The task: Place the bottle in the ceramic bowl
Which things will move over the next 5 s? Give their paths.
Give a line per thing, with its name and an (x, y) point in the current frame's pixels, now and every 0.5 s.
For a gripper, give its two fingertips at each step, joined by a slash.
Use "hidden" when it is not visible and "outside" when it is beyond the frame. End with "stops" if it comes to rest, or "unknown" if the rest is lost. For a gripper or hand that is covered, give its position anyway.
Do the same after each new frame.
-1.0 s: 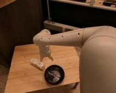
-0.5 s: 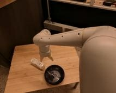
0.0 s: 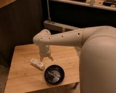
robot's right gripper: (41, 60)/(52, 59) (41, 60)/(52, 59) (41, 60)/(52, 59) (40, 59)/(51, 55) (38, 60)/(46, 53) (37, 60)/(45, 53) (30, 59)/(37, 52) (28, 63)/(34, 55) (29, 65)/(35, 57) (29, 67)/(35, 59) (31, 65)/(34, 61)

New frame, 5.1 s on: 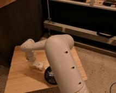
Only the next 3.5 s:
clear plastic bottle with white label: (38, 65) (38, 61) (39, 62) (42, 65) (47, 72) (51, 77) (49, 75) (48, 74)
robot's right gripper: (31, 64)/(33, 62) (31, 59)/(31, 58) (31, 54)/(32, 53) (34, 57)/(35, 56) (41, 68)/(42, 67) (42, 71)/(45, 67) (38, 71)/(48, 63) (38, 72)/(48, 63)

